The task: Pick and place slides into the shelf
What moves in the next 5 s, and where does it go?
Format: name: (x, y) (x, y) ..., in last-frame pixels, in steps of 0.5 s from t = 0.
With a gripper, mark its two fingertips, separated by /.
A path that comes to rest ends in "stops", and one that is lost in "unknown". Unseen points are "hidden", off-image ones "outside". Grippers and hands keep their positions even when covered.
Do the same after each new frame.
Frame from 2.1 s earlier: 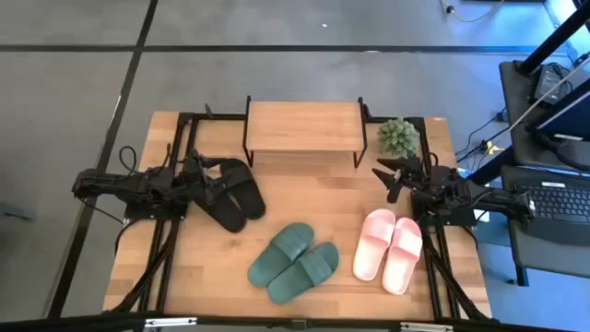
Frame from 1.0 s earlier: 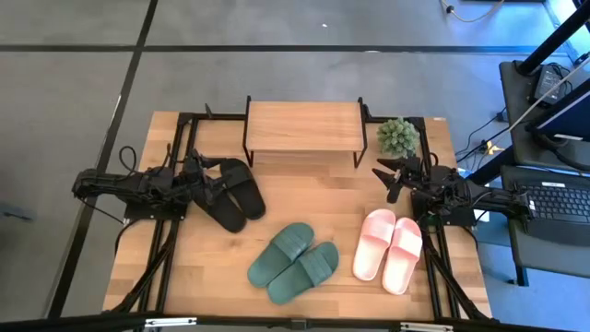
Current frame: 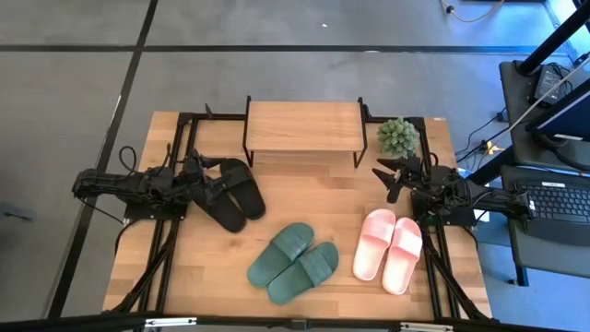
robot's right gripper: (373, 169)/(377, 160) (373, 169)/(377, 161) (373, 168)/(376, 162) (373, 166)/(377, 161) (373, 167)/(377, 159) (373, 167)/(377, 160) (375, 172)/(377, 161) (370, 203)/(373, 191) (394, 253)/(400, 242) (407, 254)/(413, 243) (408, 249)/(413, 240)

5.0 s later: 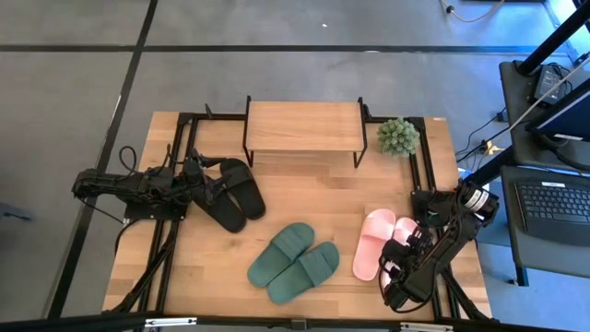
pink slide sandal: (402, 255) (402, 255) (389, 247) (362, 226) (340, 203) (337, 188) (340, 180) (344, 179) (344, 179) (343, 180) (342, 184)
robot's right gripper: (407, 249)/(413, 240) (412, 241)/(412, 240) (401, 235)/(401, 235) (369, 203)/(369, 203) (340, 182)/(340, 182) (341, 172)/(341, 172) (344, 166)/(344, 166) (342, 170)/(344, 165) (342, 173)/(346, 163) (341, 175)/(346, 165) (339, 179)/(345, 169)

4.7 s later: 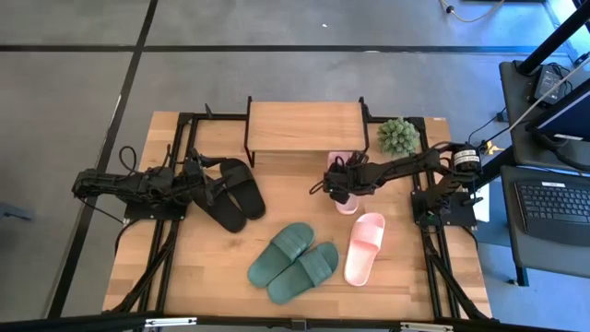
pink slide sandal: (343, 182) (342, 185) (342, 185) (342, 185) (342, 185) (341, 168) (341, 154) (341, 147) stops
robot's right gripper: (340, 177)/(346, 167) (338, 178)/(344, 168) (338, 199)/(342, 188) (347, 239)/(346, 228) (342, 232)/(343, 220) (336, 213)/(337, 202) (335, 195)/(337, 183) (336, 187)/(339, 176) (333, 193)/(335, 182) (347, 230)/(347, 216) (366, 255)/(368, 241)

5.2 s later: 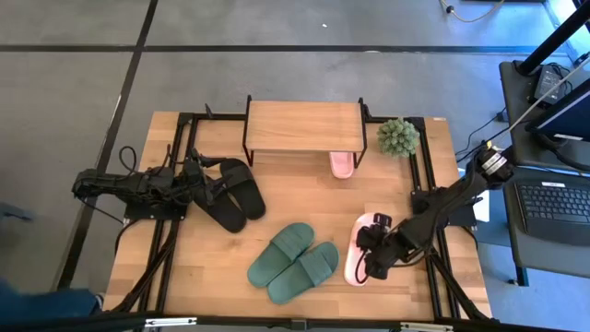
pink slide sandal: (365, 248) (365, 248) (365, 248) (365, 248) (359, 239) (351, 227) (344, 215) (330, 203) (321, 191) (322, 186) (321, 185)
robot's right gripper: (364, 253)/(366, 240) (364, 246)/(367, 232) (371, 242)/(374, 230) (371, 241)/(374, 231) (373, 235)/(373, 234) (368, 222)/(368, 222) (348, 202)/(348, 202) (332, 185)/(332, 185) (322, 176)/(322, 176) (324, 170)/(324, 170) (322, 170)/(323, 168)

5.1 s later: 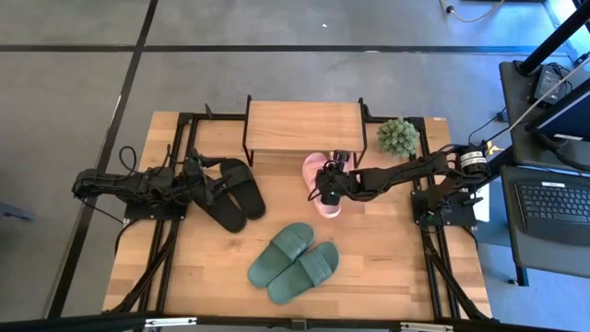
robot's right gripper: (322, 170)/(323, 168) (322, 172)/(323, 170) (323, 171)/(323, 168) (322, 174)/(325, 166) (321, 178)/(324, 168) (320, 183)/(323, 173) (321, 184)/(324, 173) (319, 186)/(322, 170) (326, 209)/(330, 191) (338, 236)/(335, 219) (336, 239)/(332, 222)

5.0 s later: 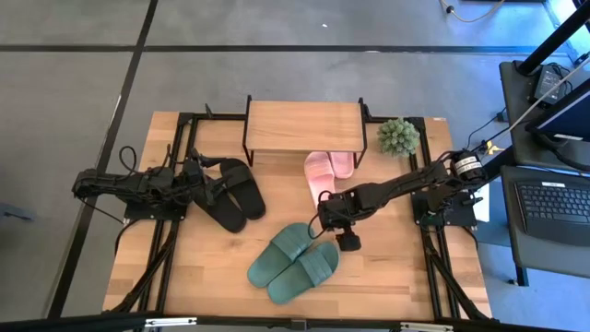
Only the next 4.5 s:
pink slide sandal: (321, 183) (321, 183) (321, 183) (320, 179) (318, 167) (317, 155) (316, 148) stops
robot's right gripper: (336, 239)/(332, 222) (334, 236)/(330, 219) (333, 235)/(329, 218) (330, 229)/(327, 212) (322, 215)/(321, 199) (320, 201)/(320, 185) (320, 194)/(321, 179) (314, 206)/(314, 189) (320, 237)/(320, 218) (315, 252)/(319, 232)

